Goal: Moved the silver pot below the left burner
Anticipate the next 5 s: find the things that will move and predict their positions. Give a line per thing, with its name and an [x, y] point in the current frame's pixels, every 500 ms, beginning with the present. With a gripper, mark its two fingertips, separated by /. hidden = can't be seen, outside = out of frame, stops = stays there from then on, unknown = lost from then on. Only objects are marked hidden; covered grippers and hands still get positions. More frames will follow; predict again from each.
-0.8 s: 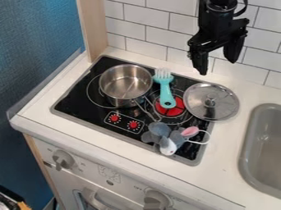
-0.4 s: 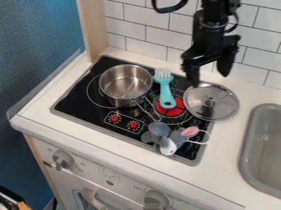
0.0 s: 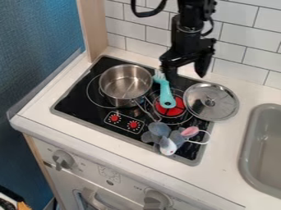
silver pot: [126, 86] [126, 86] [126, 86] [126, 86] [126, 86] [128, 86] [133, 85] [109, 84] [84, 83] [74, 87] [73, 93]
black robot gripper: [173, 86]/[202, 77] [145, 71]/[171, 61] [117, 78]/[141, 66] [100, 92]/[124, 78] [95, 103]/[118, 91] [102, 103]/[111, 99] [111, 103]/[115, 101] [89, 104]/[93, 101] [66, 104]/[71, 100] [56, 109]/[61, 105] [54, 117]/[64, 109]

